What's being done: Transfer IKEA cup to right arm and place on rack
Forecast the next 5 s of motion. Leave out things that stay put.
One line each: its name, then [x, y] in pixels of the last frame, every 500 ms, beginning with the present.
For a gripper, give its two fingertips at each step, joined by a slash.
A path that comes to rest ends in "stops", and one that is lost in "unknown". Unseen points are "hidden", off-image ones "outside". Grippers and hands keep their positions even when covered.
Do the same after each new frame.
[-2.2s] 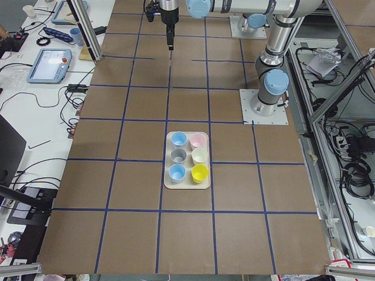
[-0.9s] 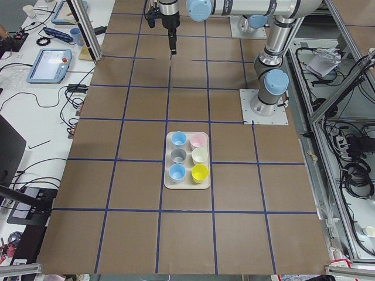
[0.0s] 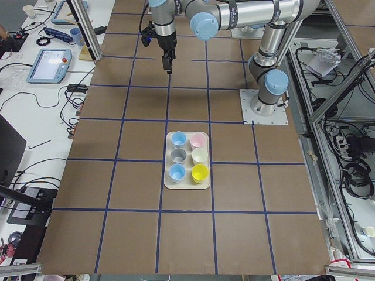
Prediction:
light blue cup: [179, 140] [179, 140] [179, 140] [179, 140] [179, 140] [179, 140] [179, 140] [178, 136] [174, 123] [170, 110] [168, 102]
robot's left gripper: [170, 74]/[173, 60] [171, 101]/[177, 86] [173, 130]/[182, 116] [172, 142]/[183, 129] [170, 148]/[180, 137] [169, 150]/[178, 139] [170, 149]/[178, 140] [171, 150]/[178, 142] [174, 145]/[174, 145] [167, 131]/[168, 130] [164, 87]/[164, 87]

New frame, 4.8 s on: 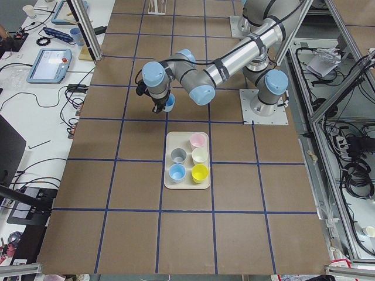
robot's left gripper: [164, 107]/[164, 106] [165, 64]/[165, 64] [162, 25]/[162, 25] [160, 2]/[160, 1] outside outside stops

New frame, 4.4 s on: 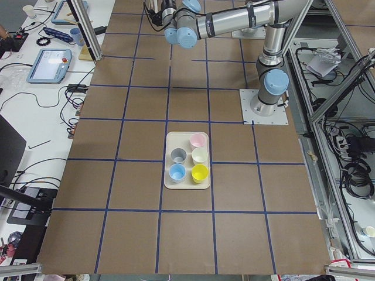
robot's left gripper: outside outside outside outside [166, 5]/outside [173, 24]/[163, 9] [181, 54]/[175, 38] [185, 65]/[181, 51] [184, 54]/[183, 42] [181, 53]/[180, 42] [180, 54]/[180, 43]

